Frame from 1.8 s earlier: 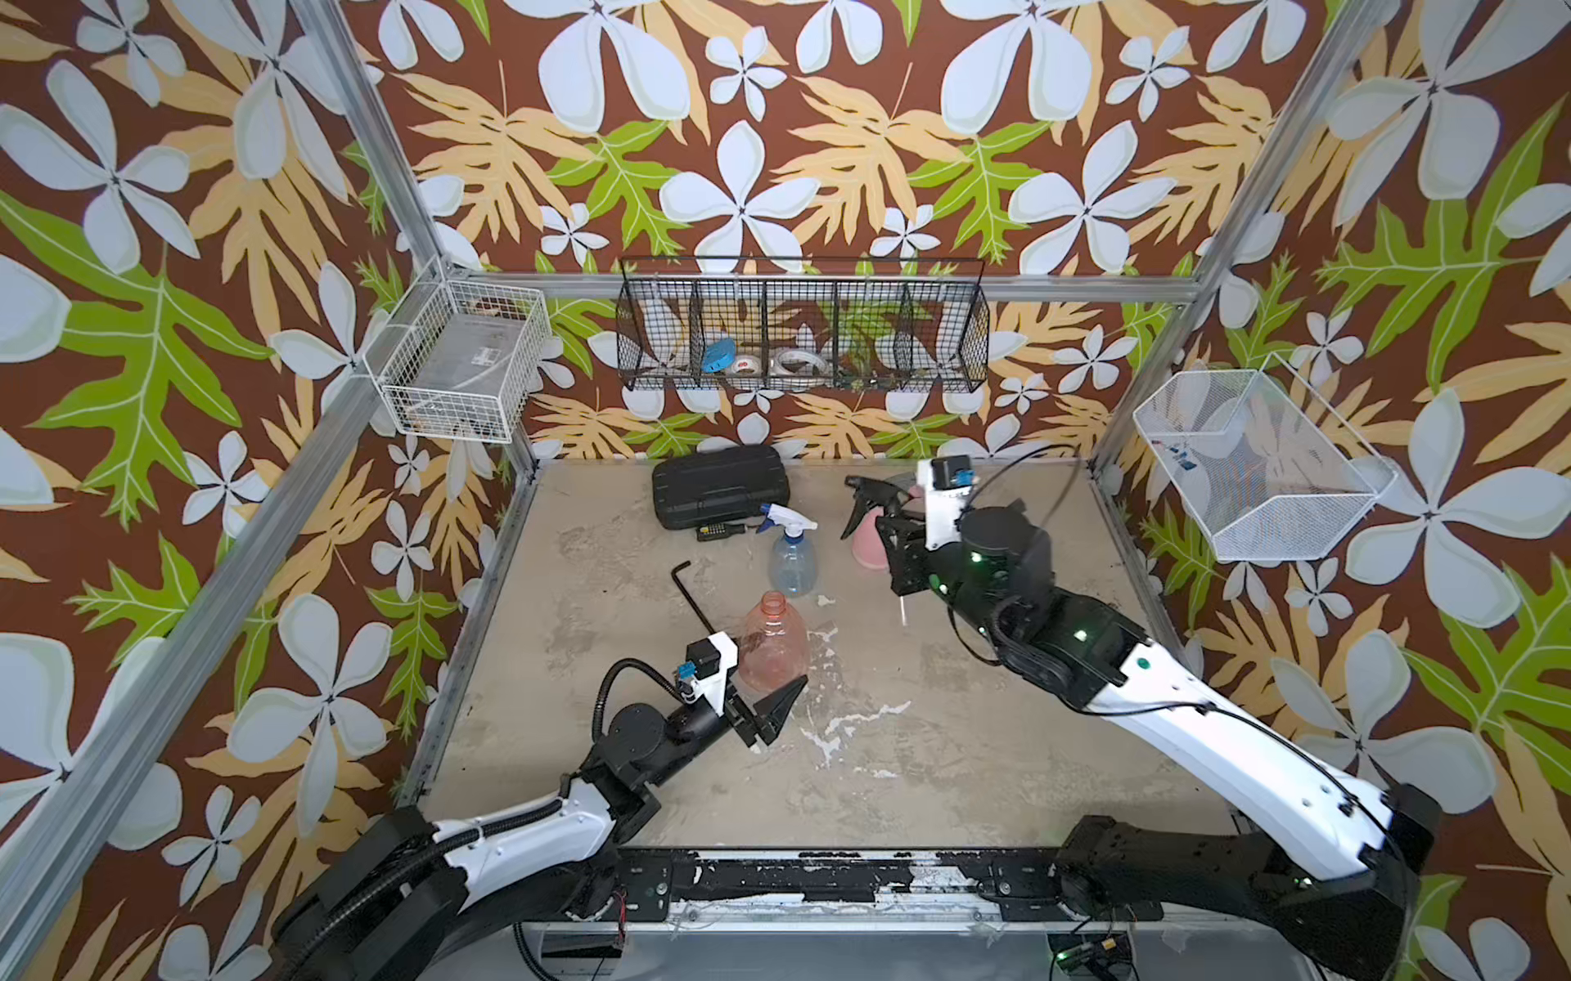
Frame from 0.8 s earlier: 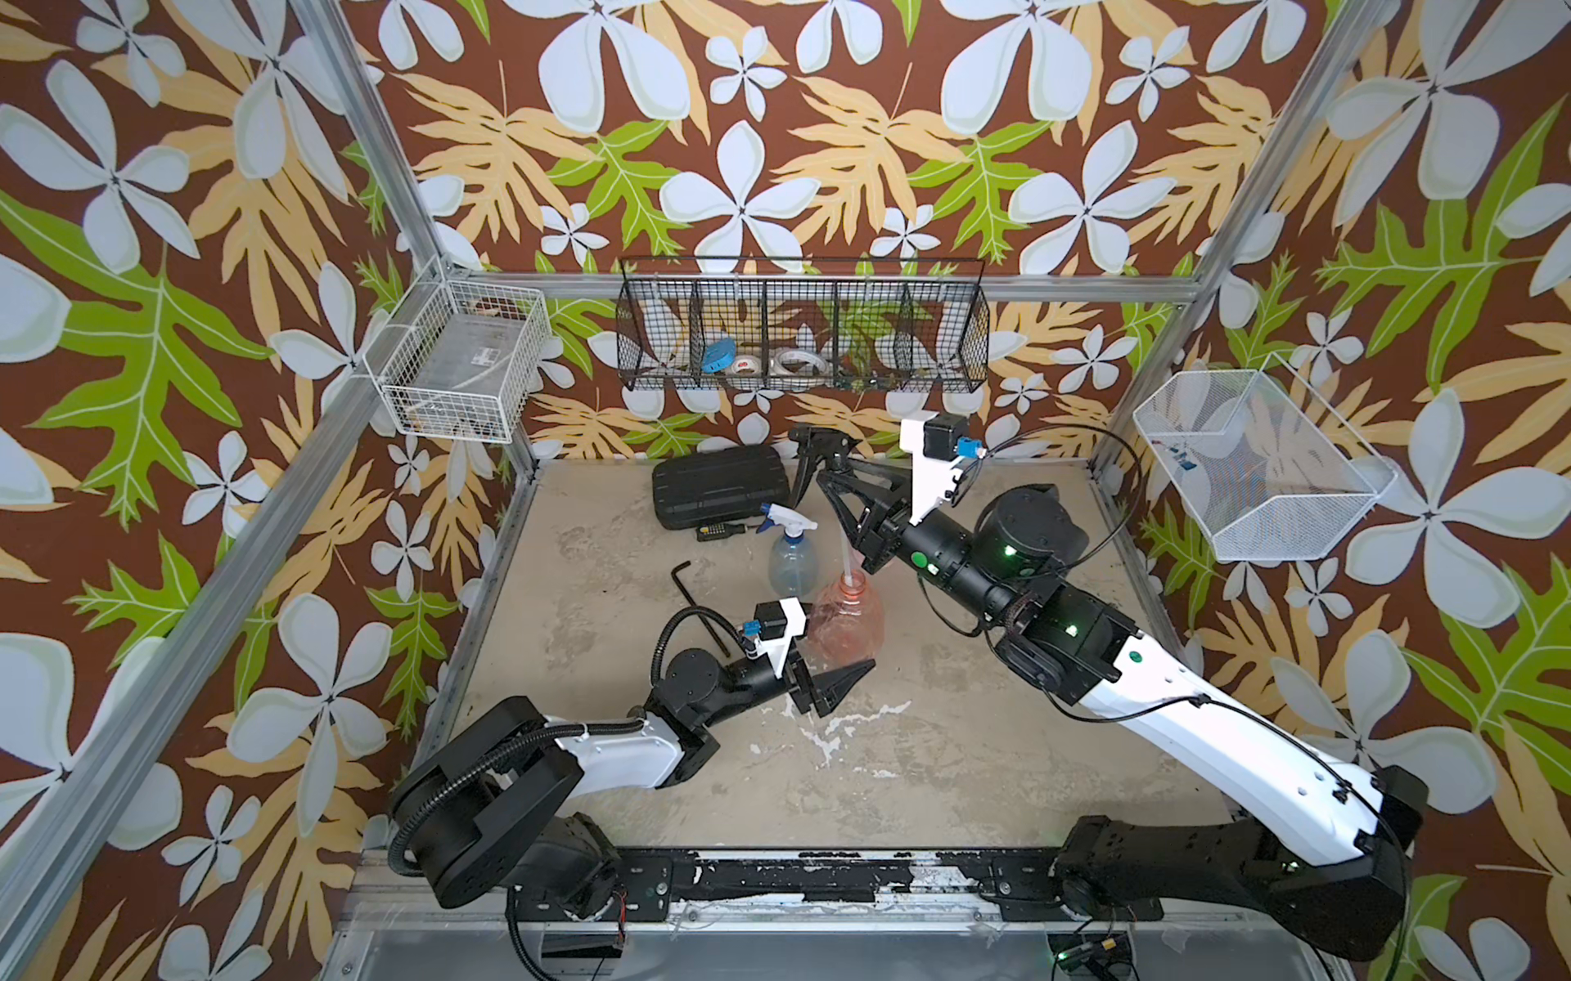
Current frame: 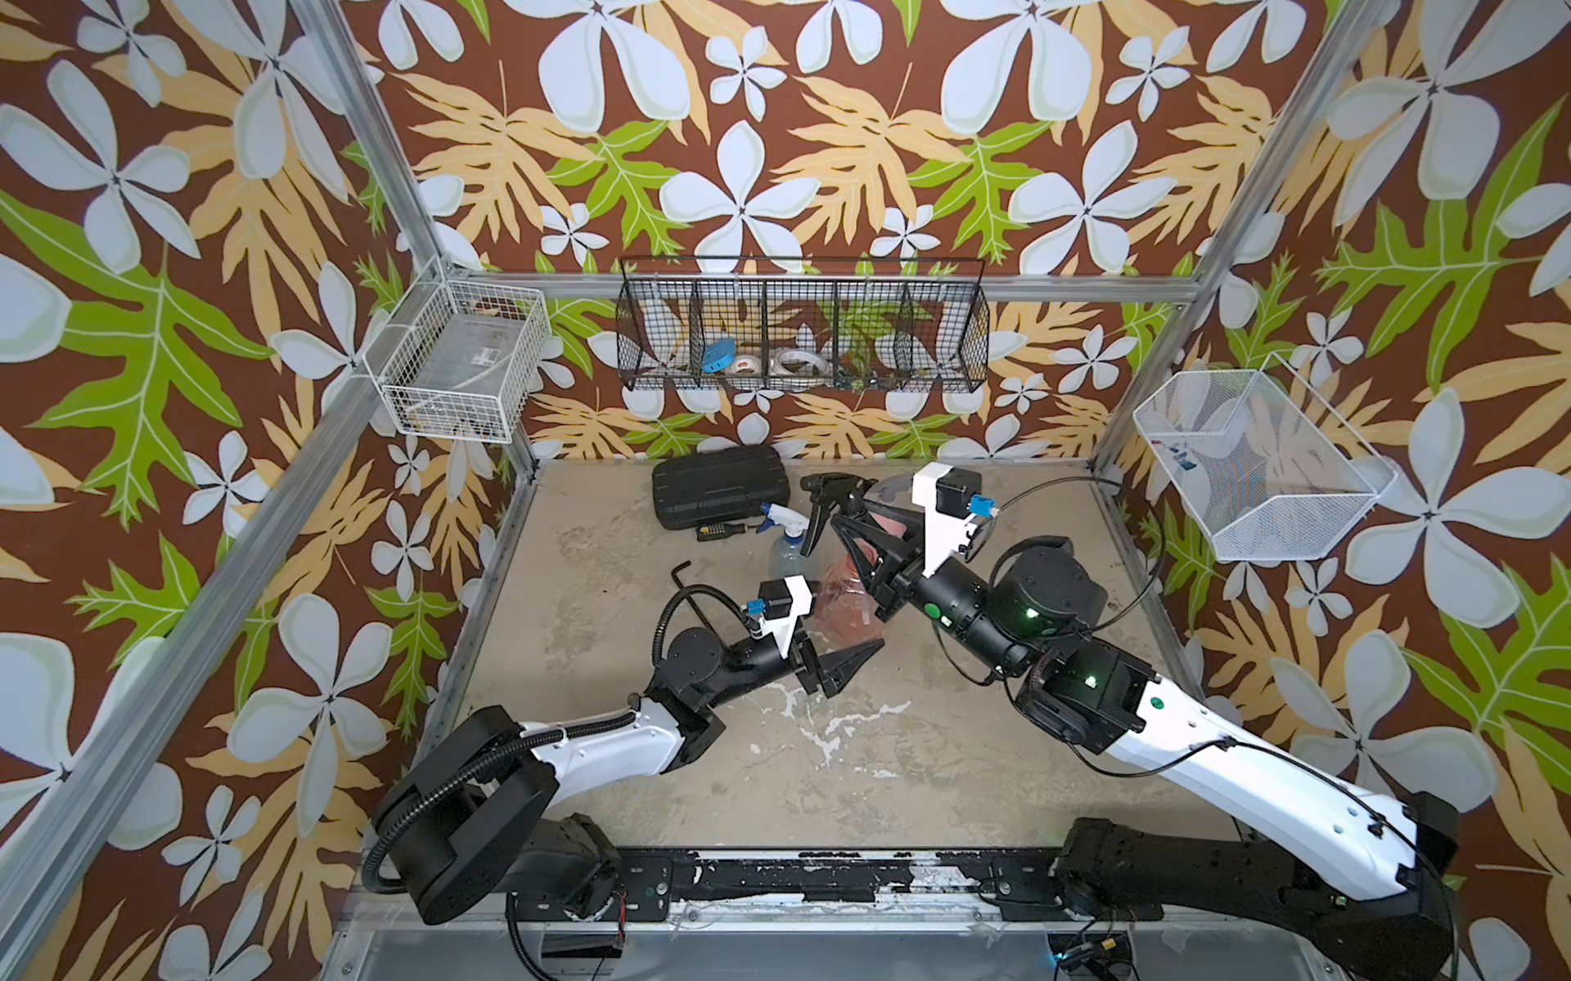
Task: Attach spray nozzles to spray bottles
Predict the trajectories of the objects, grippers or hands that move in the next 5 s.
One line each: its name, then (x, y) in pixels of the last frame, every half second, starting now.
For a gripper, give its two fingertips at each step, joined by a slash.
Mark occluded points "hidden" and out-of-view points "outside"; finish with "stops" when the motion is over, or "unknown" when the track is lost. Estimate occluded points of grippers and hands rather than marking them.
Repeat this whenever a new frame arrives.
translucent orange bottle: (844, 608) (841, 605) (840, 608) (838, 609) (837, 604) (831, 598) (822, 590) stops
black spray nozzle: (835, 503) (838, 528) (841, 554) (842, 558) (840, 540) (837, 524) (836, 514) (839, 500) (847, 498) (843, 500) (838, 508)
robot's left gripper: (853, 585)/(881, 640) (850, 574)/(880, 627) (844, 596)/(872, 647) (839, 597)/(863, 647) (837, 594)/(860, 645) (825, 592)/(852, 641) (816, 581)/(846, 627) (820, 564)/(854, 607) stops
robot's right gripper: (834, 517)/(851, 505) (848, 544)/(886, 518) (851, 519)/(907, 474) (824, 560)/(856, 511) (828, 542)/(837, 529) (841, 534)/(847, 526) (840, 520)/(846, 514) (835, 503)/(844, 498) (846, 497)/(856, 497) (833, 524)/(855, 521) (842, 555)/(888, 533)

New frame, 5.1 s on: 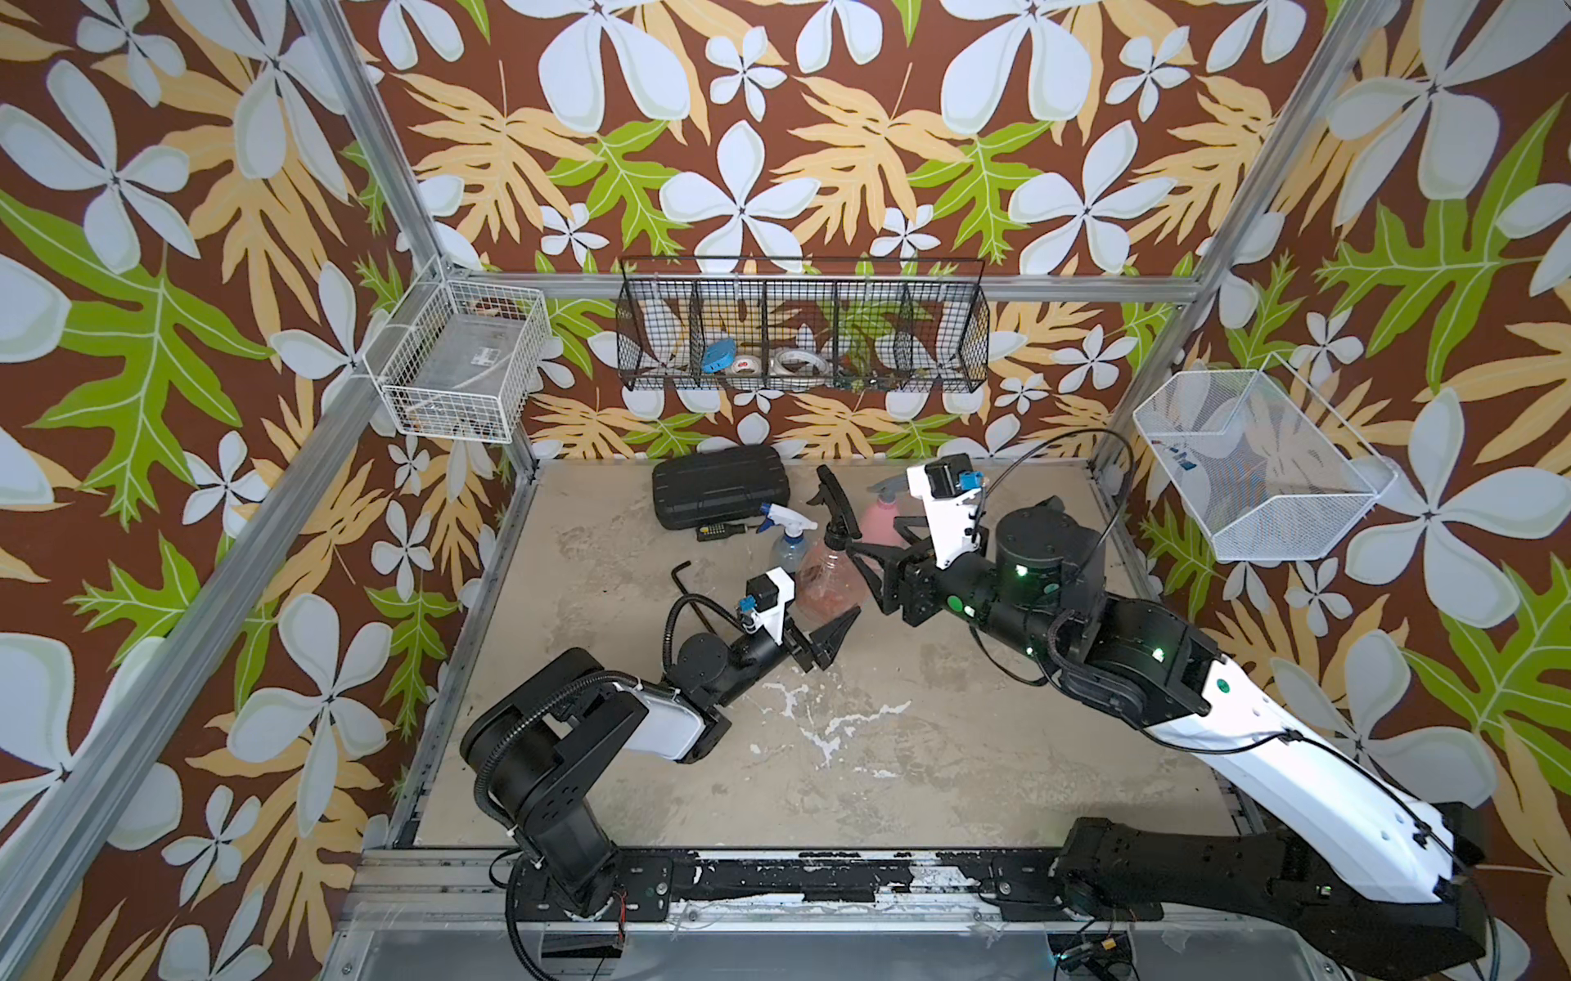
robot's right gripper: (849, 545)/(893, 522) (804, 559)/(836, 536) (776, 551)/(811, 526) (850, 506)/(883, 486) (821, 567)/(849, 534) (849, 556)/(885, 533) (824, 534)/(857, 492) (823, 550)/(831, 533) (824, 544)/(834, 527) (811, 508)/(831, 504) (816, 519)/(847, 517)

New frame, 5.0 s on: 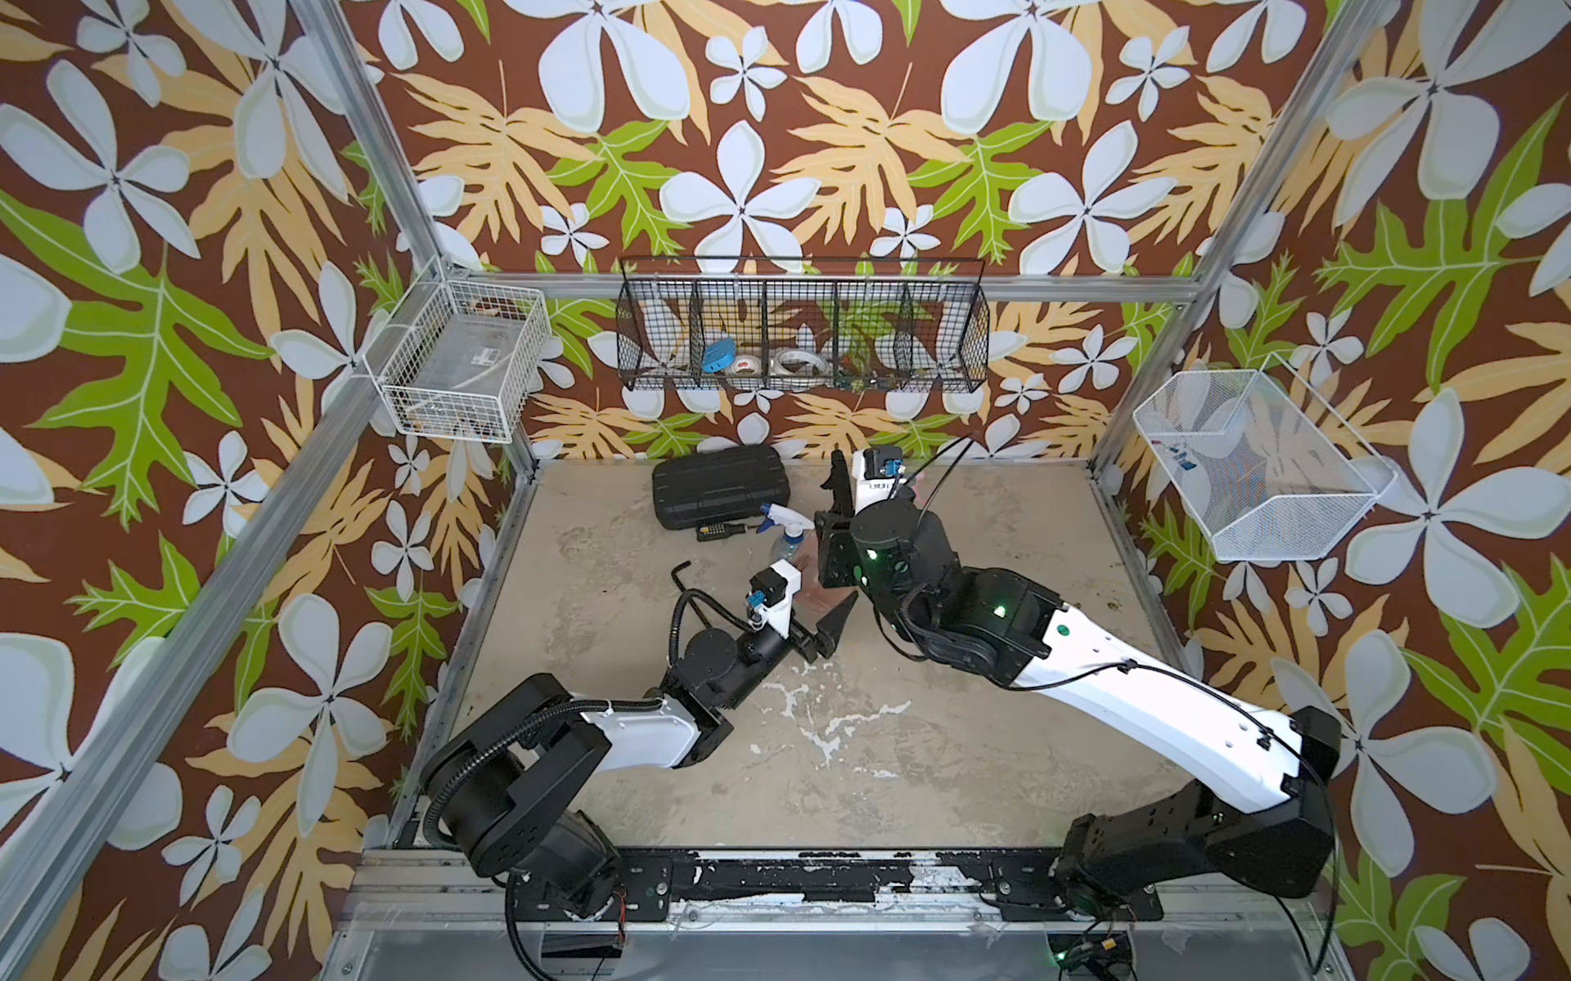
translucent orange bottle: (822, 569) (817, 571) (830, 584) (839, 586) stops
black spray nozzle: (837, 490) (815, 515) (826, 526) (833, 515) (838, 517) (844, 519) (845, 520) (838, 520) (837, 525) (847, 513) (842, 505)
robot's left gripper: (810, 557)/(854, 591) (811, 560)/(849, 601) (832, 574)/(858, 622) (842, 576)/(864, 622) stops
robot's right gripper: (816, 519)/(848, 517) (870, 518)/(919, 492) (840, 521)/(871, 488) (827, 537)/(842, 509) (824, 569)/(839, 540) (856, 531)/(888, 485) (842, 541)/(875, 507) (807, 580)/(834, 544) (856, 529)/(890, 489) (835, 556)/(851, 523) (830, 547)/(840, 528)

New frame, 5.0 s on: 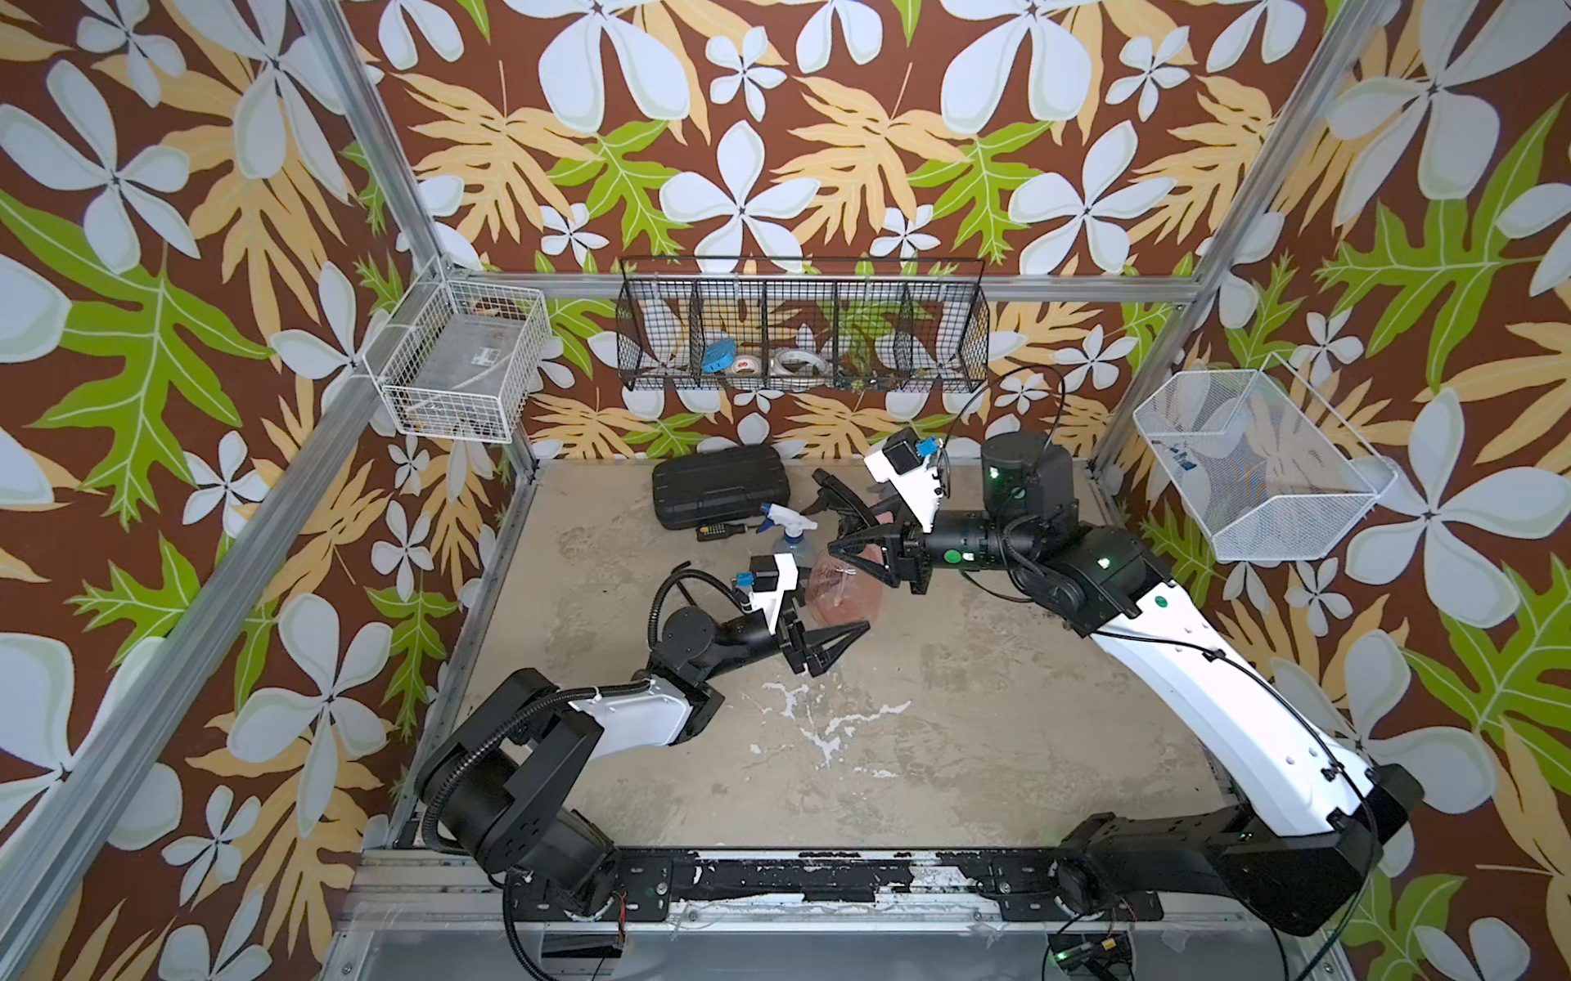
translucent orange bottle: (844, 584) (832, 575) (819, 560) (816, 561) (823, 571) (833, 580) (830, 567) (818, 556) (807, 556) (819, 570) (824, 570)
robot's left gripper: (846, 574)/(866, 622) (835, 565)/(860, 612) (813, 548)/(855, 583) (802, 551)/(849, 584) (816, 557)/(857, 598) (831, 566)/(867, 612) (831, 557)/(868, 600) (808, 538)/(855, 570) (793, 544)/(841, 575) (822, 559)/(856, 603) (826, 557)/(861, 598)
robot's right gripper: (830, 547)/(840, 528) (821, 540)/(832, 523) (812, 511)/(834, 504) (812, 524)/(856, 510) (842, 547)/(860, 524) (834, 537)/(846, 518) (834, 519)/(843, 507) (809, 504)/(829, 496) (812, 518)/(847, 503) (834, 544)/(845, 526) (806, 529)/(820, 513)

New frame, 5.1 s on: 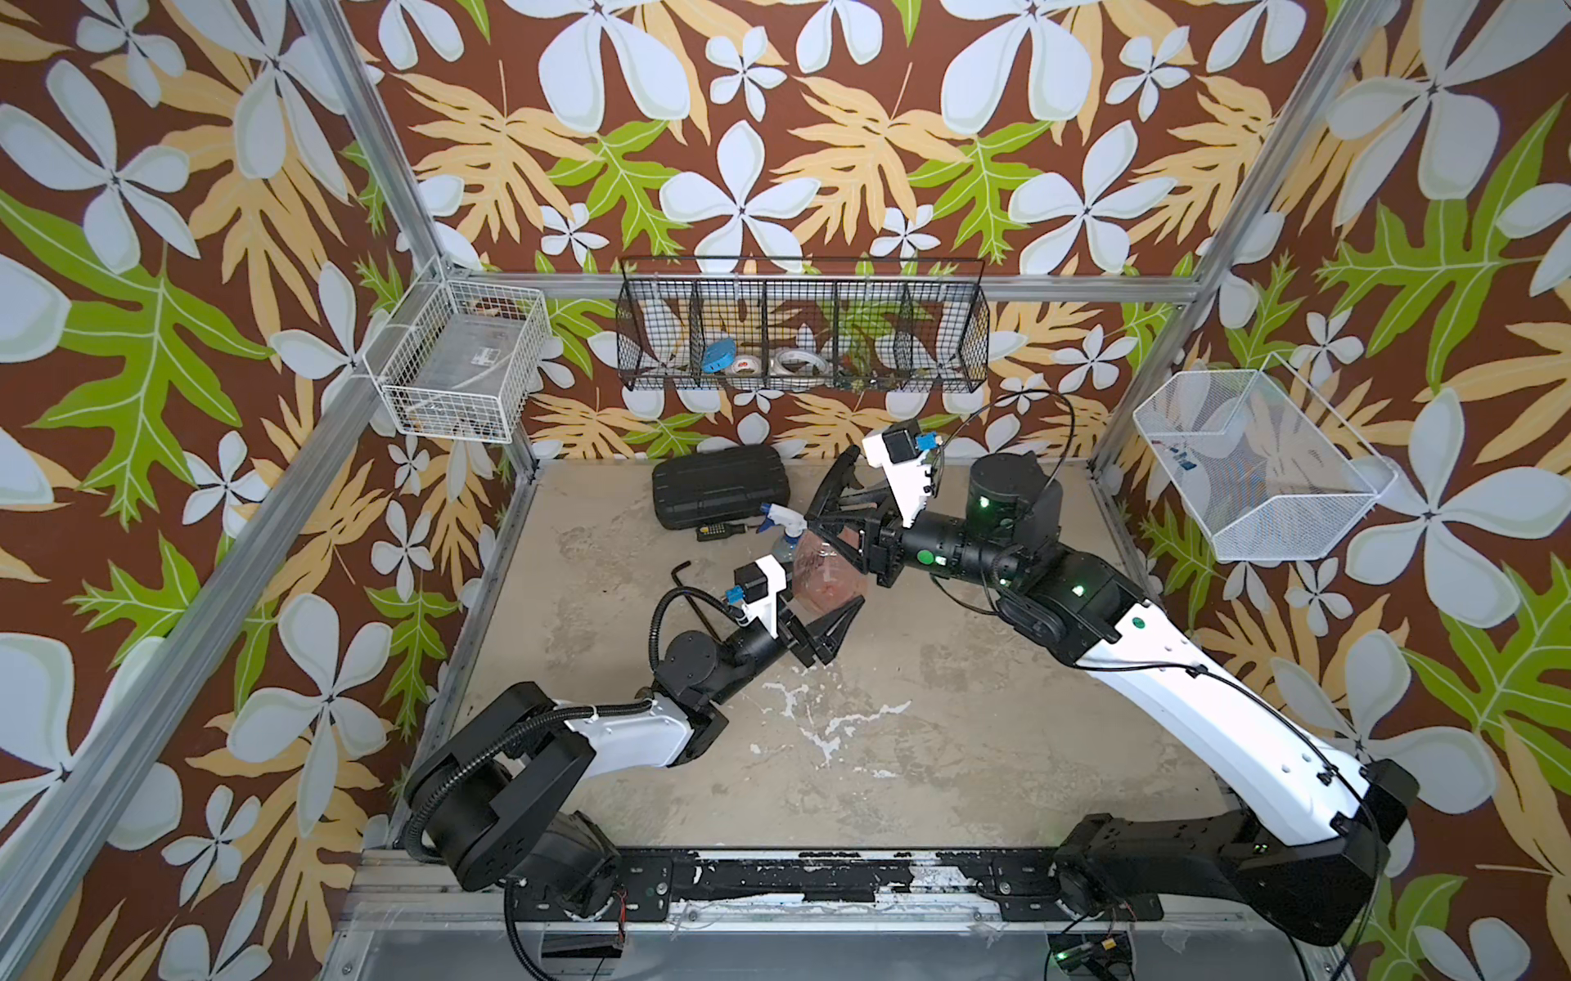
translucent orange bottle: (825, 569) (821, 557) (828, 551) (837, 557) (876, 544) (984, 554) (965, 544) stops
black spray nozzle: (835, 490) (835, 481) (849, 476) (869, 489) (920, 495) (1009, 513) (984, 503) stops
robot's left gripper: (822, 555)/(859, 595) (814, 546)/(855, 582) (808, 540)/(861, 563) (794, 548)/(857, 575) (757, 610)/(817, 637) (763, 623)/(820, 648) (718, 646)/(776, 665) (717, 646)/(776, 665) (727, 633)/(787, 654) (679, 638)/(745, 647) (642, 614)/(710, 615)
robot's right gripper: (809, 523)/(822, 510) (803, 512)/(819, 500) (825, 494)/(845, 492) (842, 505)/(863, 505) (906, 498)/(927, 500) (1003, 507)/(1023, 514) (974, 503)/(992, 508) (952, 513)/(1000, 524) (968, 518)/(1029, 534) (1019, 575)/(1088, 586) (1012, 596)/(1078, 605)

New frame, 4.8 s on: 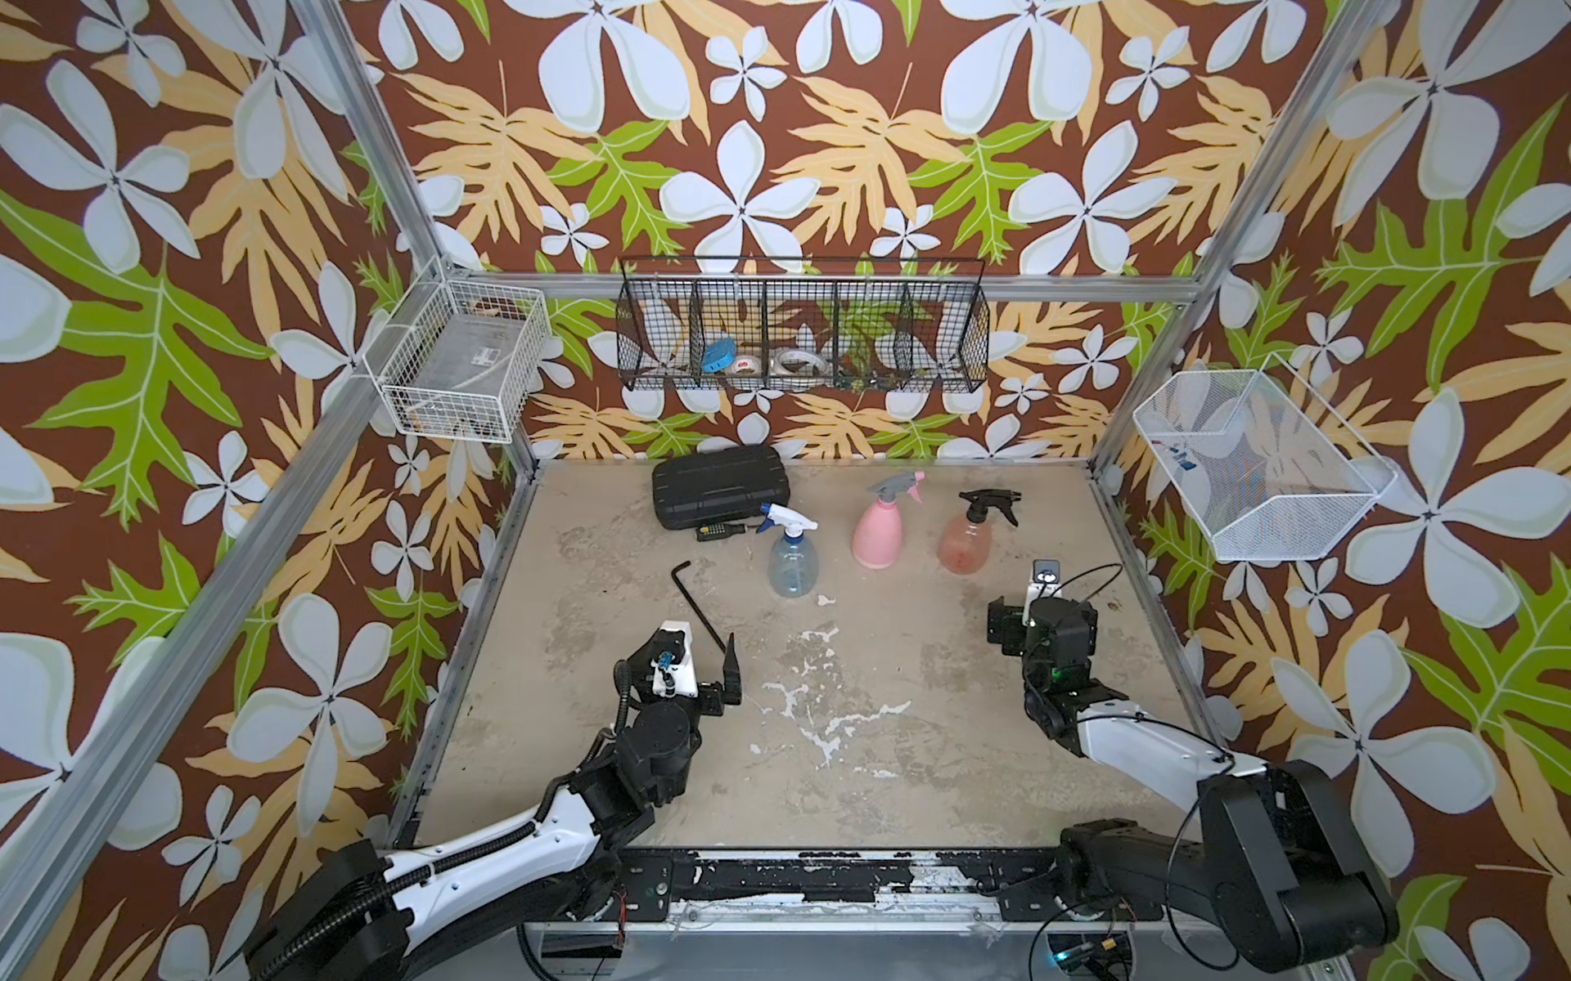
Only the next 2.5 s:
robot's left gripper: (661, 631)/(730, 636) (626, 613)/(694, 616) (615, 589)/(679, 591) (586, 601)/(649, 591) (583, 622)/(649, 612) (581, 618)/(647, 608)

